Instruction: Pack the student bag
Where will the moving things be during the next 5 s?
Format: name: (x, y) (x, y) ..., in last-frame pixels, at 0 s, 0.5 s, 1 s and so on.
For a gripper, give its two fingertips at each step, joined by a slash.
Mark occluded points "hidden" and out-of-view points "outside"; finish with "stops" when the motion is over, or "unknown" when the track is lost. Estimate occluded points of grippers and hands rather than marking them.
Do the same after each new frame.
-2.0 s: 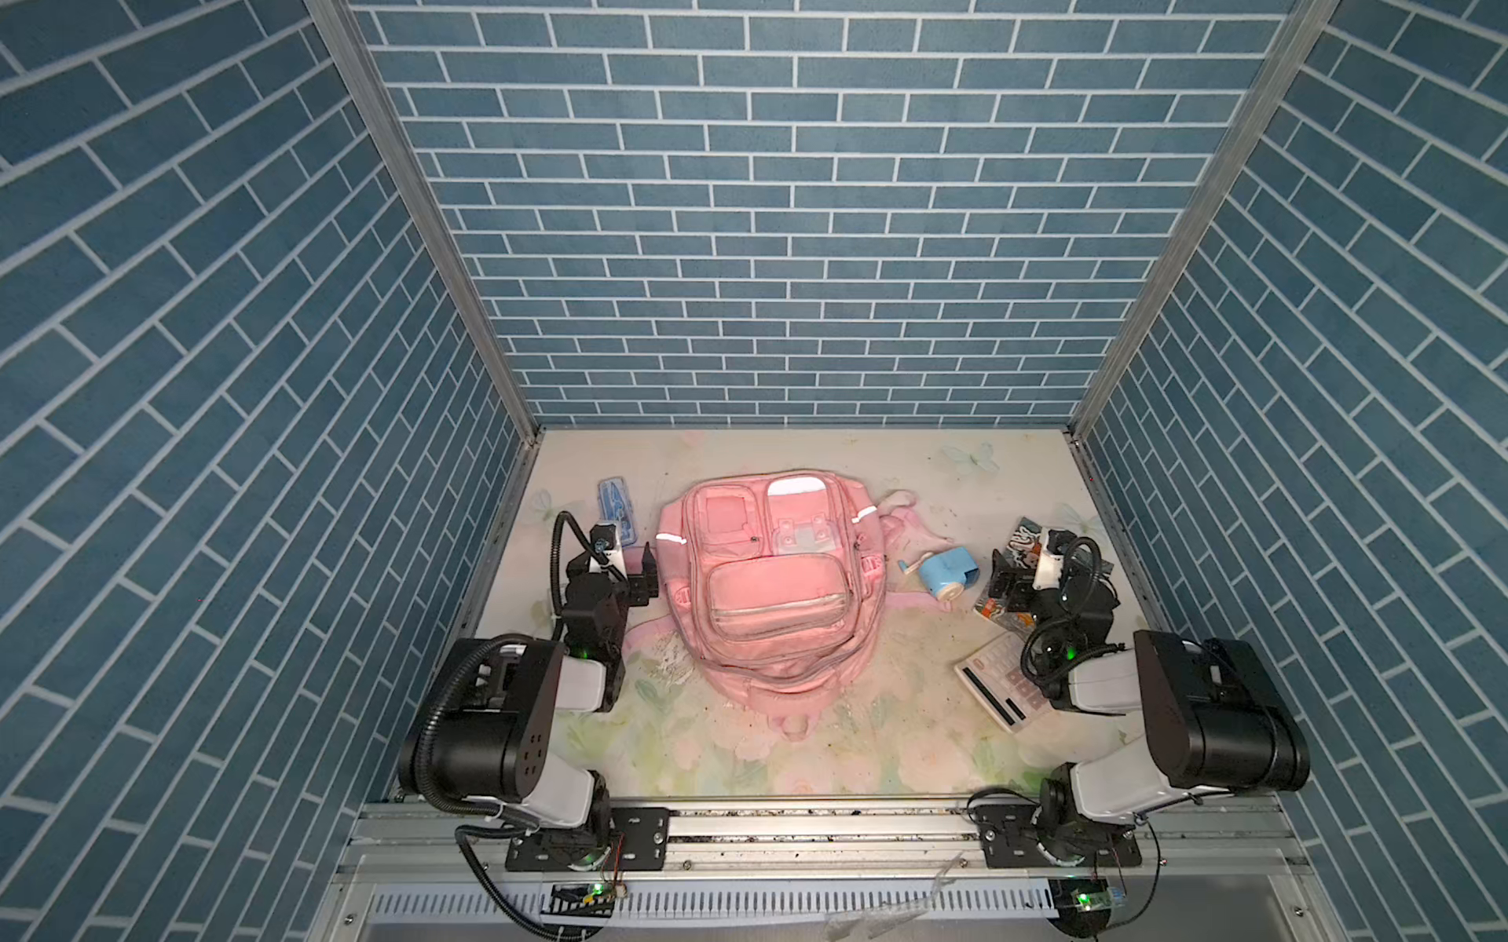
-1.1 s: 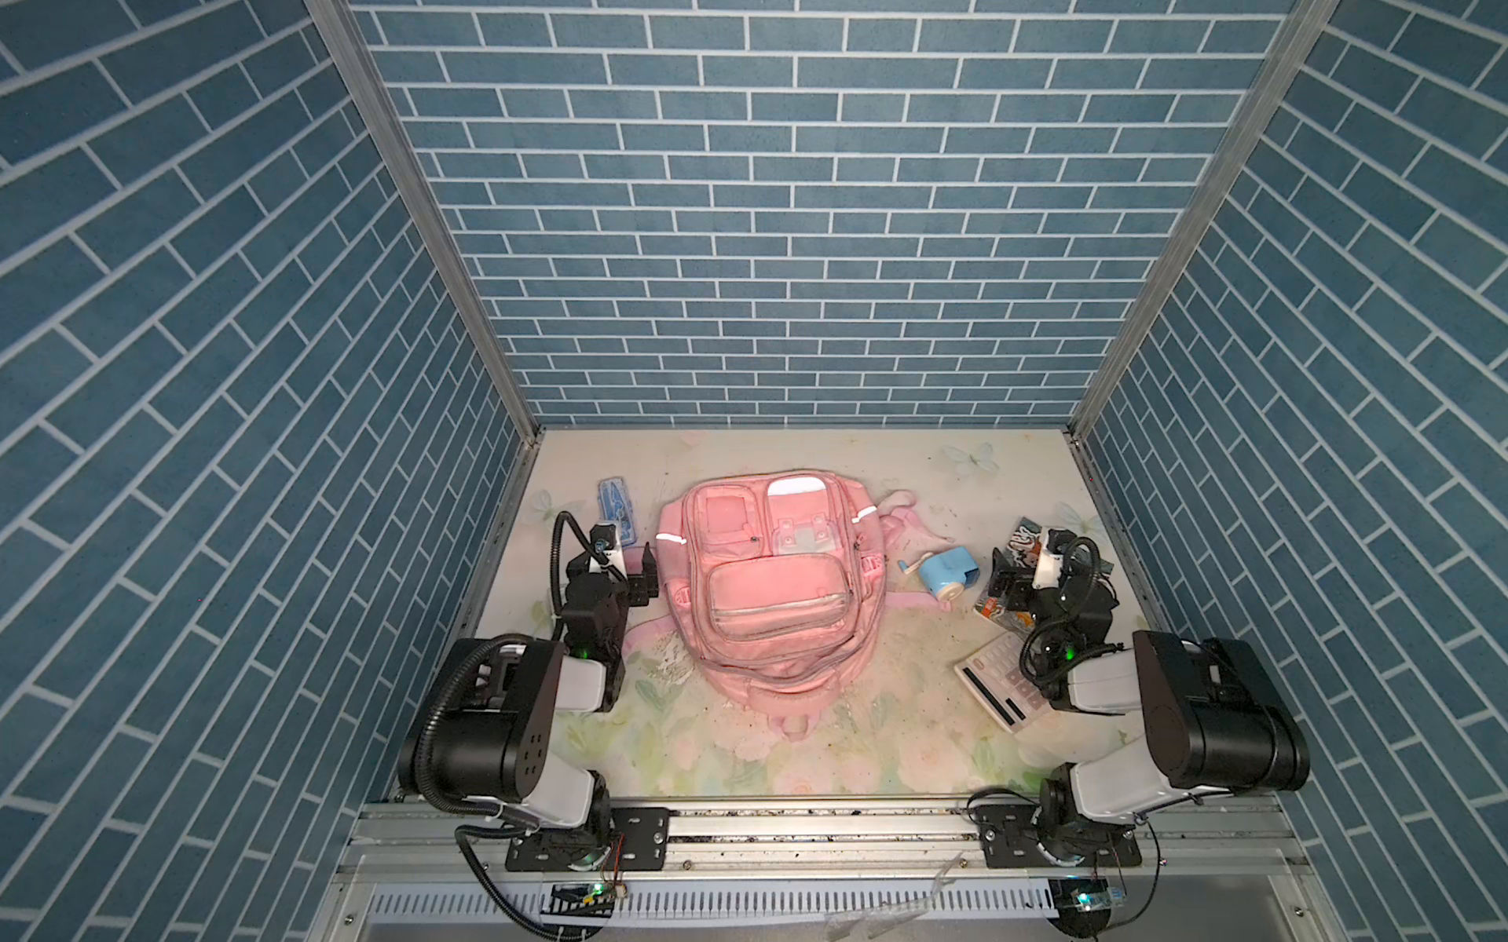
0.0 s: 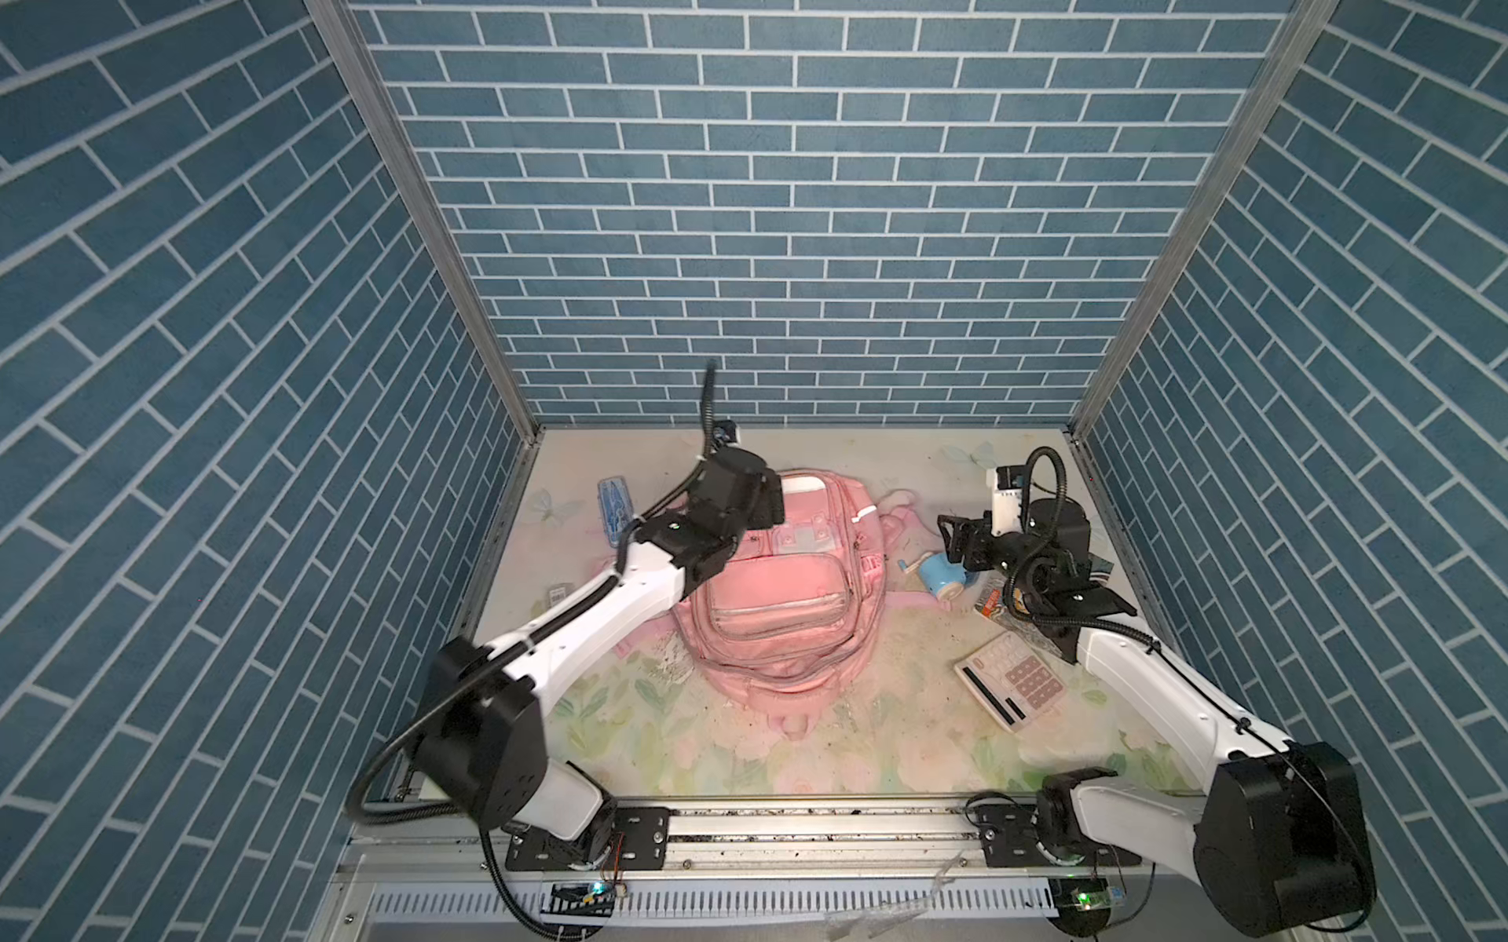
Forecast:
robot's left gripper: (722, 488)/(773, 484) (807, 505)/(852, 504) (829, 502)/(870, 504) (834, 506)/(855, 507) (845, 509)/(854, 510) (836, 516)/(872, 526) (819, 558)/(857, 571) (828, 578)/(863, 589) (821, 575)/(849, 581) (814, 579)/(848, 586) (836, 586)/(837, 587)
robot's right gripper: (942, 519)/(983, 516) (926, 576)/(956, 577) (903, 587)/(929, 586) (902, 585)/(927, 584) (906, 588)/(929, 586) stops

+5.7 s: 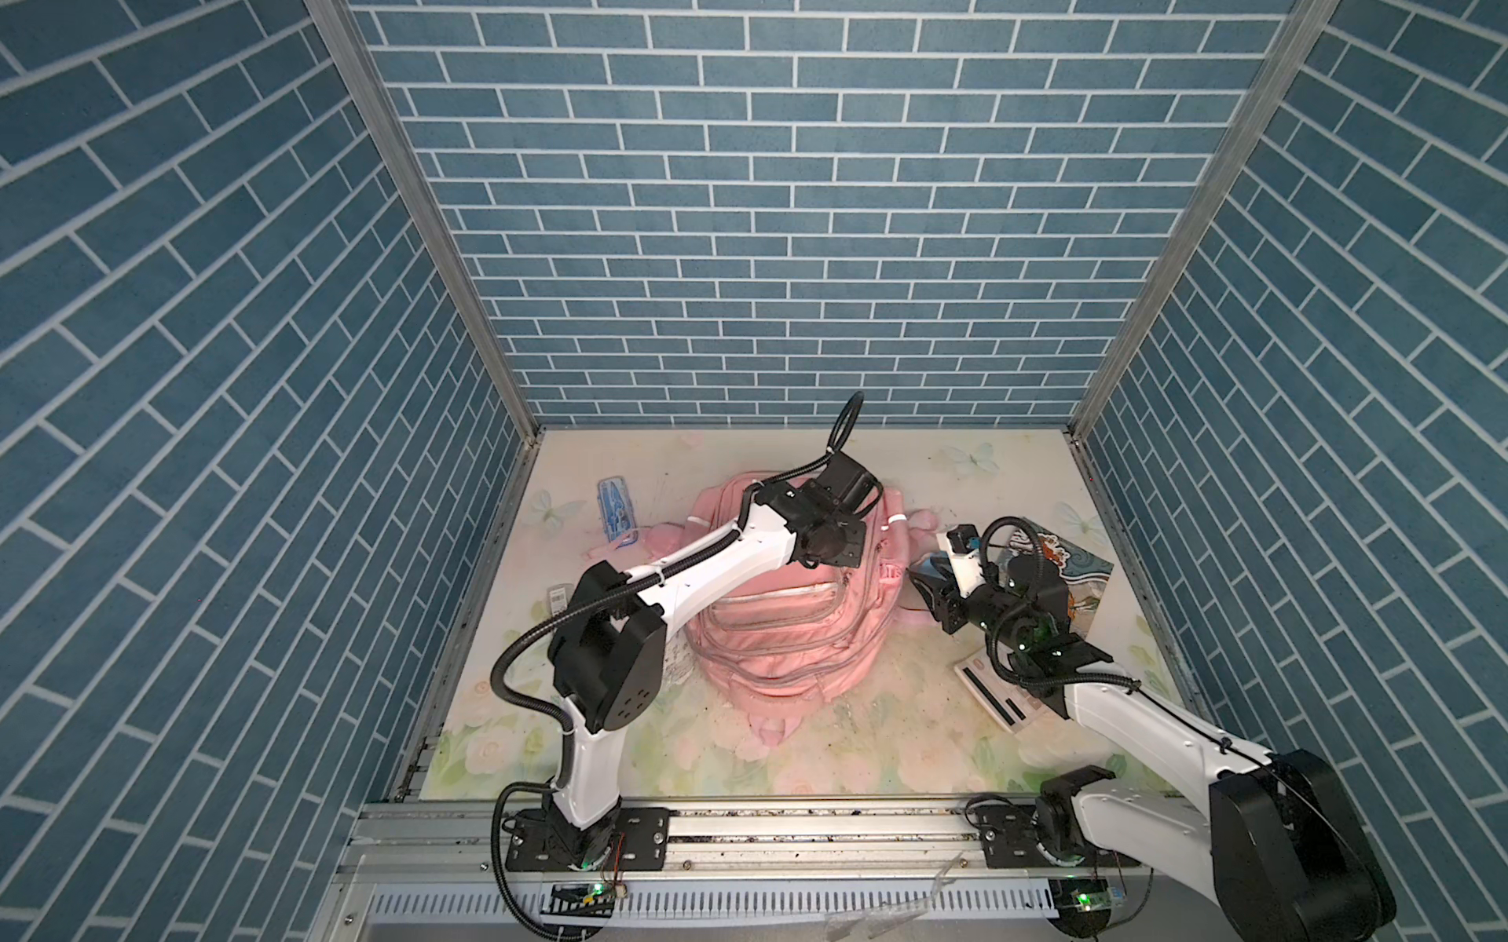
pink backpack: (787, 589) (794, 585) (798, 582) (803, 579) (802, 577) (799, 574) stops
robot's left gripper: (842, 548)/(843, 548) (831, 536)/(833, 536) (833, 528)/(834, 528) (838, 525)/(840, 525) (837, 522)/(838, 522) (832, 512)/(833, 512) (815, 520)/(816, 519) (826, 512)/(827, 511) (832, 494)/(833, 493) (815, 501)/(846, 493) (799, 571)/(826, 595)
robot's right gripper: (910, 575)/(929, 563) (898, 583)/(914, 564) (899, 611)/(914, 596) (899, 603)/(913, 590) (892, 601)/(897, 595) (895, 591)/(896, 590) (883, 597)/(884, 596) (884, 581)/(885, 580) (865, 613)/(865, 612) (879, 614)/(880, 613) (884, 612)/(886, 611)

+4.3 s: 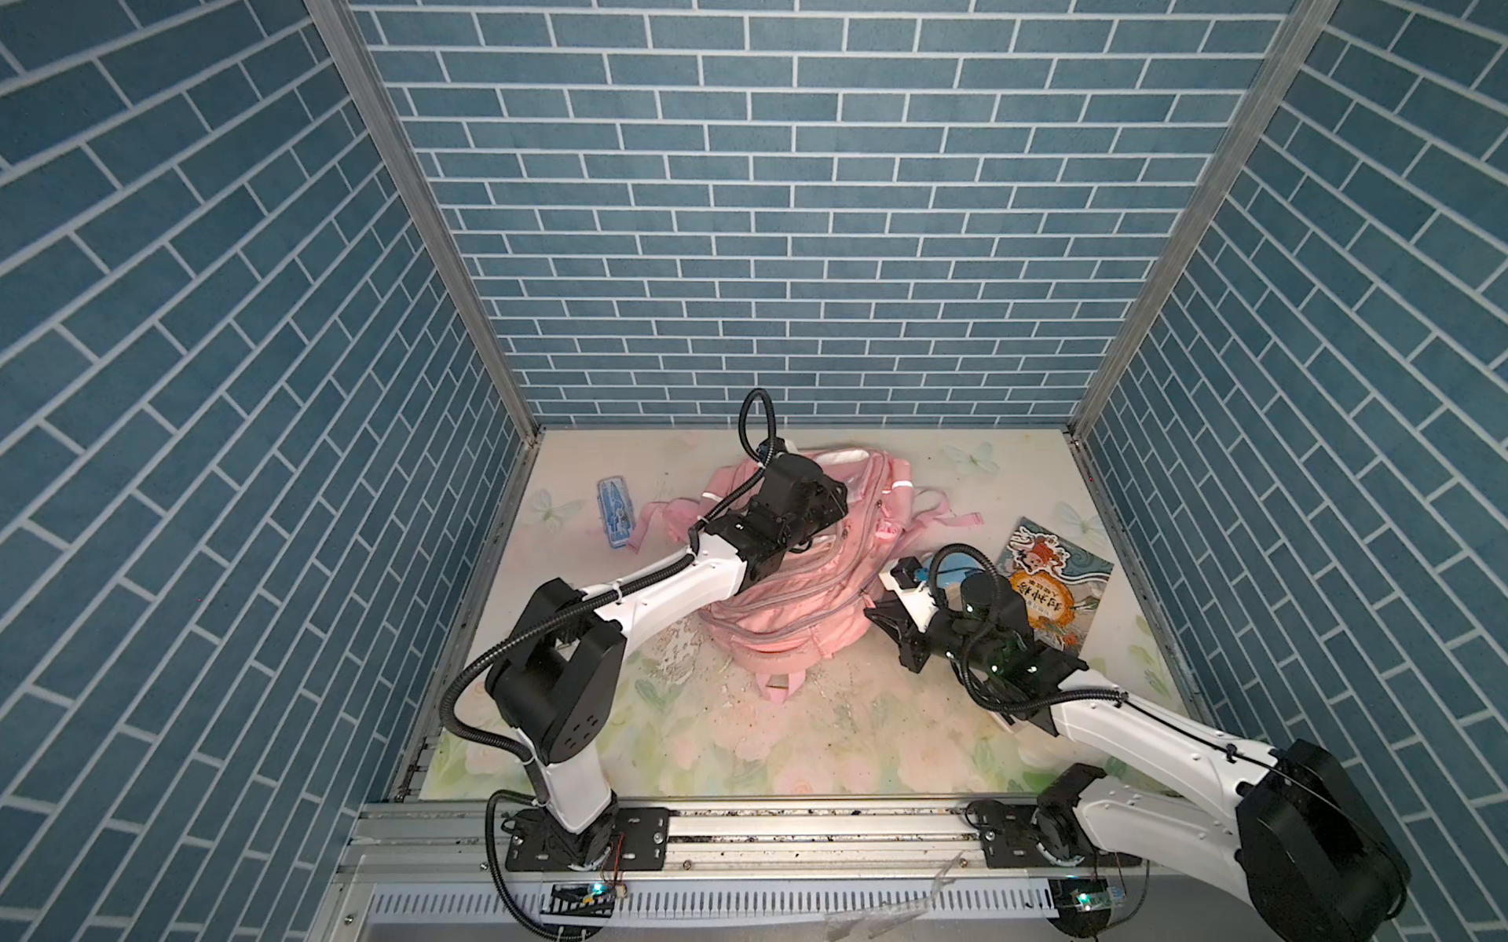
pink backpack: (801, 558) (800, 564) (801, 562) (800, 562) (798, 565) (797, 568) (803, 565) (801, 545) (803, 537) (818, 523) (822, 509)
robot's left gripper: (829, 497)/(844, 488) (797, 536)/(829, 549) (793, 576)/(818, 603) (805, 586)/(806, 587) (809, 568)/(810, 568) (832, 562)/(833, 562) (839, 535)/(840, 535) (828, 514)/(829, 514) (832, 492)/(833, 492) (837, 469)/(838, 468) (831, 444)/(831, 443)
robot's right gripper: (867, 610)/(868, 609) (884, 612)/(885, 611) (884, 616)/(885, 615) (885, 617)/(886, 616) (871, 611)/(872, 610) (890, 568)/(892, 567) (894, 564)/(895, 563) (863, 592)/(864, 590) (846, 605)/(847, 604) (835, 596)/(836, 595) (818, 592)/(819, 591)

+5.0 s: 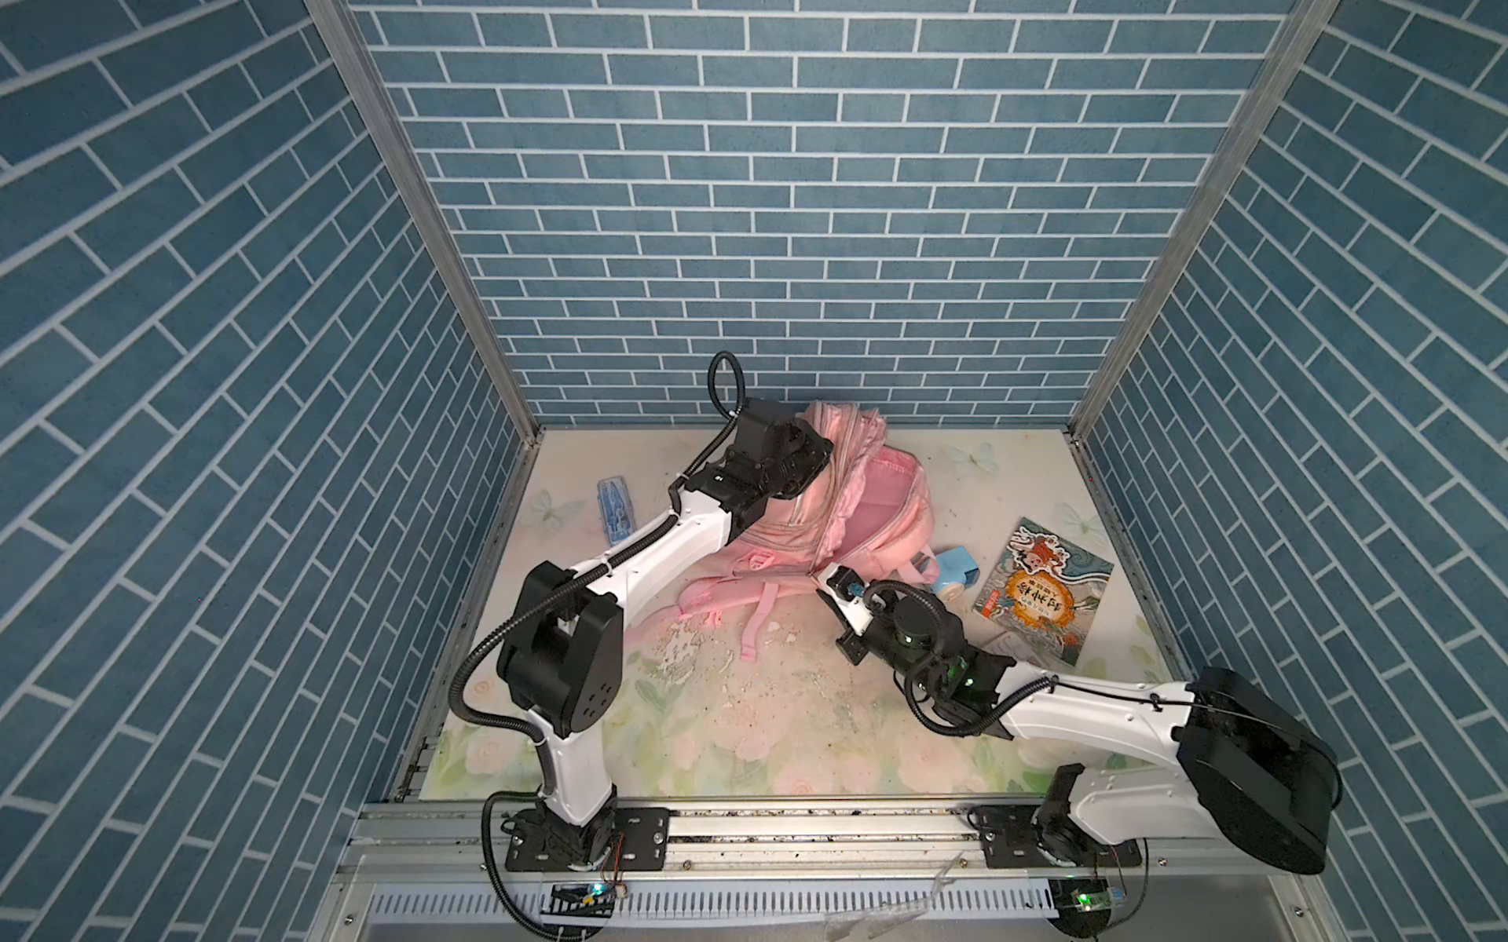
pink backpack: (822, 509) (835, 499) (850, 484) (848, 478) (846, 482) (839, 504) (811, 521) (784, 545) (779, 558) stops
robot's left gripper: (831, 444)/(831, 443) (833, 423)/(833, 422) (848, 397)/(849, 396) (848, 392)/(849, 391) (853, 386)/(854, 385) (839, 422)/(840, 422) (817, 428)/(818, 428) (805, 490)/(806, 491) (795, 521)/(823, 534) (839, 506)/(875, 512) (898, 526)/(932, 533)
robot's right gripper: (818, 592)/(819, 591) (816, 586)/(817, 585) (787, 573)/(788, 572) (765, 557)/(766, 556) (757, 556)/(759, 555) (755, 554)/(782, 534) (870, 525)/(900, 514) (939, 526)/(969, 526) (988, 534)/(1029, 545) (1015, 587)/(1058, 614) (1056, 604)/(1090, 642)

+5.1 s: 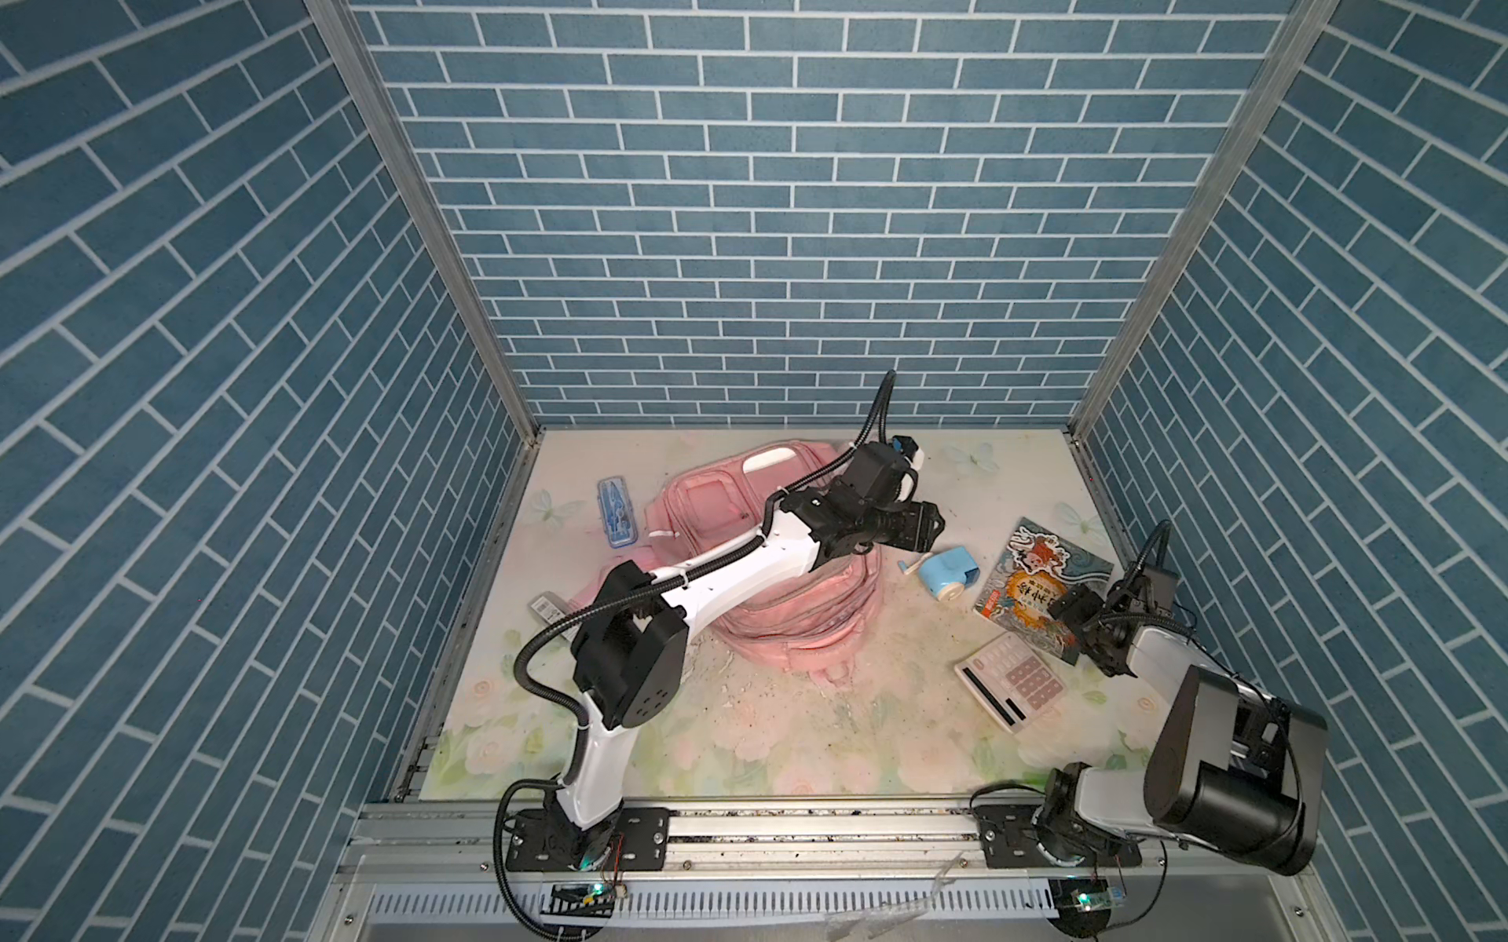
colorful comic book: (1044, 586) (1031, 575) (1023, 568) (1023, 567) (1023, 565) (1019, 563) (1022, 553) (1027, 542) (1013, 525) (973, 500) (926, 489)
blue pencil sharpener: (947, 572) (939, 569) hidden hidden hidden (909, 542) stops
robot's left gripper: (910, 520)/(944, 527) (958, 515)/(990, 523) (979, 550)/(1010, 560) (987, 574)/(1020, 585) (983, 560)/(1018, 568) (963, 563)/(991, 565) (960, 560)/(982, 560) (963, 561)/(984, 560) (976, 513)/(1010, 521) (839, 485)/(877, 504) (791, 447)/(826, 486)
robot's right gripper: (1058, 605)/(1091, 644) (1043, 589)/(1063, 612) (1033, 593)/(1051, 614) (1031, 597)/(1050, 619) (1029, 597)/(1048, 620) (1016, 597)/(1033, 620) (1015, 588)/(1024, 608) (1009, 590)/(1010, 594) (1048, 542)/(1049, 543) (1030, 505)/(1031, 505) (974, 521)/(975, 520)

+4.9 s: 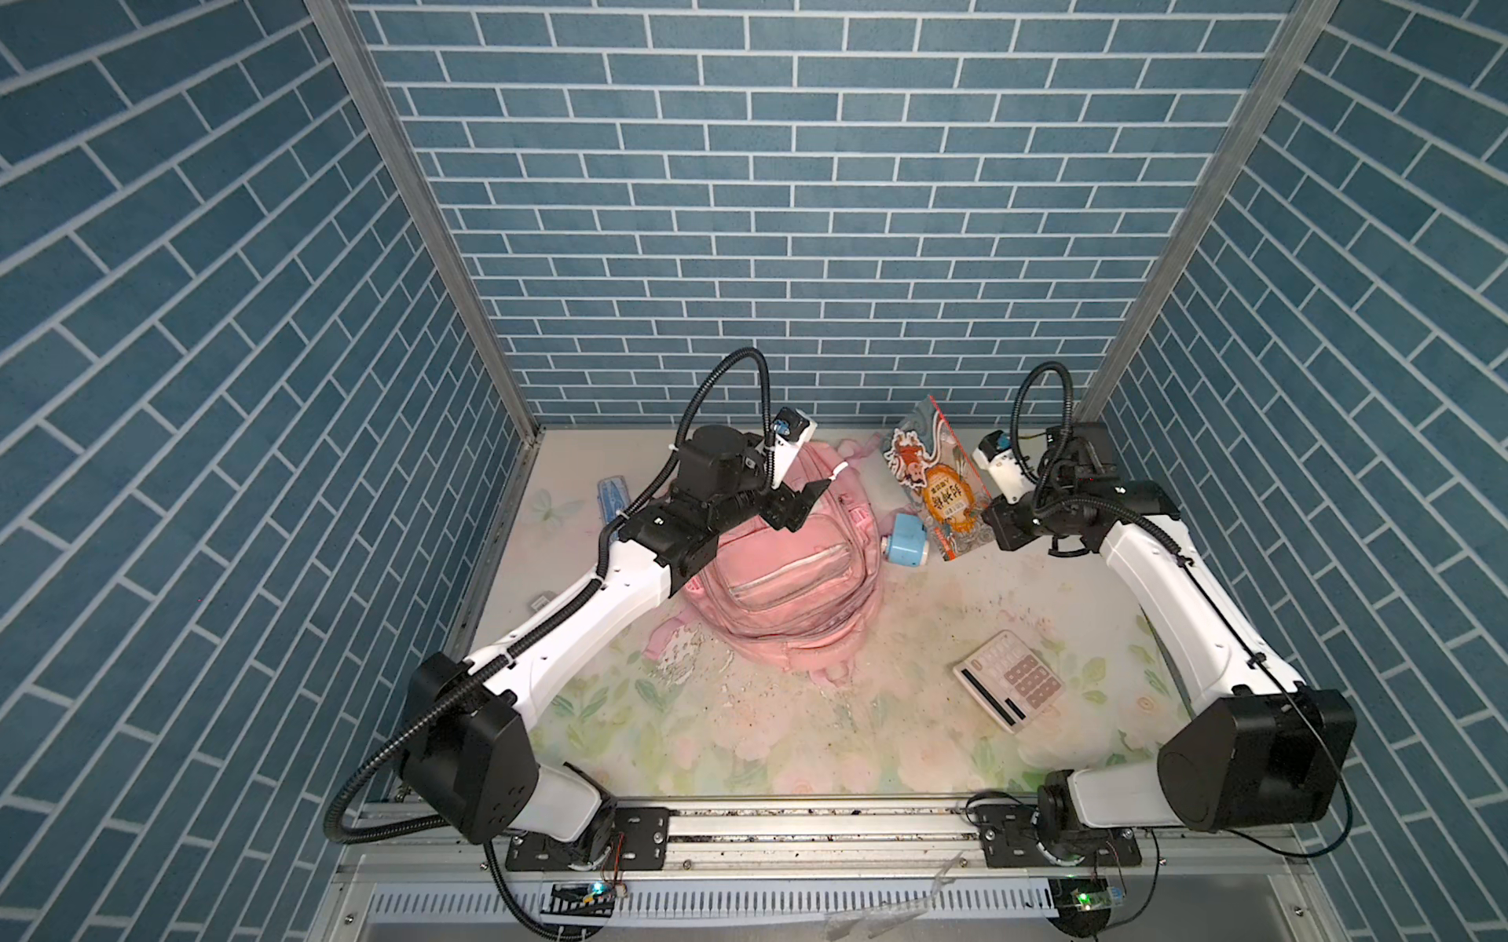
colorful comic book: (940, 480) (889, 511) (873, 519) (864, 522) (874, 512) (888, 499) (906, 498) (926, 499) (958, 497) (974, 495) (991, 493)
robot's left gripper: (790, 449)/(829, 483) (803, 457)/(825, 501) (812, 471)/(825, 509) (824, 512)/(824, 512) (828, 510)/(828, 511) (831, 492)/(831, 493) (836, 496)/(837, 497) (795, 451)/(818, 481) (773, 543)/(798, 572) (789, 575)/(811, 605) (806, 586)/(806, 586)
robot's right gripper: (986, 517)/(987, 517) (944, 535)/(944, 534) (936, 536)/(937, 535) (932, 532)/(932, 531) (945, 527)/(970, 489) (949, 525)/(981, 489) (948, 517)/(955, 505) (969, 522)/(970, 522) (991, 522)/(992, 522) (997, 531)/(997, 531) (1013, 541)/(1014, 541)

